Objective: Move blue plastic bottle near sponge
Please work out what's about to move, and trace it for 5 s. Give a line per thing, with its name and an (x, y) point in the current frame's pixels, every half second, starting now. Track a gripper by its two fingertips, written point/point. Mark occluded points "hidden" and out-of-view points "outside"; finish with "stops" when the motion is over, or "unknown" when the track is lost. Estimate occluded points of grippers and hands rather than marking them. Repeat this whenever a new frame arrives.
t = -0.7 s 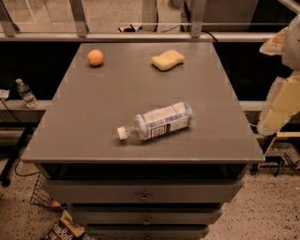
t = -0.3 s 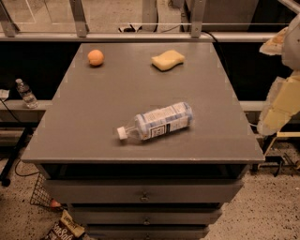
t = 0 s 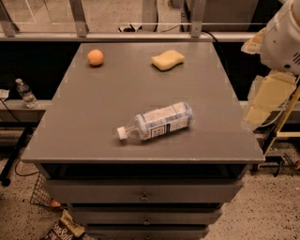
plastic bottle with blue and white label: (158, 122) (158, 122) (158, 122) (158, 122) (158, 122) (159, 122) (163, 117) (174, 109) (187, 101) (194, 93) (201, 79)
robot gripper with yellow fingers: (247, 127)/(243, 49) (213, 129)/(206, 59) (193, 134)/(183, 70) (183, 139)/(171, 80) (182, 143)/(171, 93) (181, 137)/(174, 104) (184, 130)/(181, 104) (194, 122)/(192, 98) (204, 117)/(204, 93) (208, 111)/(211, 88) (210, 98)/(216, 77)

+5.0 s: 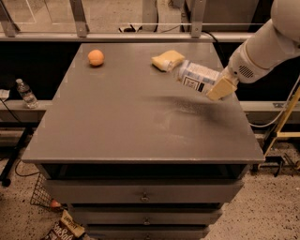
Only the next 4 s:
plastic bottle with blue and white label: (201, 79) (201, 66) (197, 61) (193, 61) (188, 61) (187, 62) (187, 64) (189, 65) (189, 67)
robot gripper with yellow fingers: (210, 98)/(216, 77) (208, 85)/(214, 66) (204, 79)/(209, 62) (198, 78)/(204, 61) (192, 76)/(198, 60) (191, 77)/(197, 61) (188, 80)/(197, 58) (188, 81)/(200, 53) (192, 79)/(206, 48)

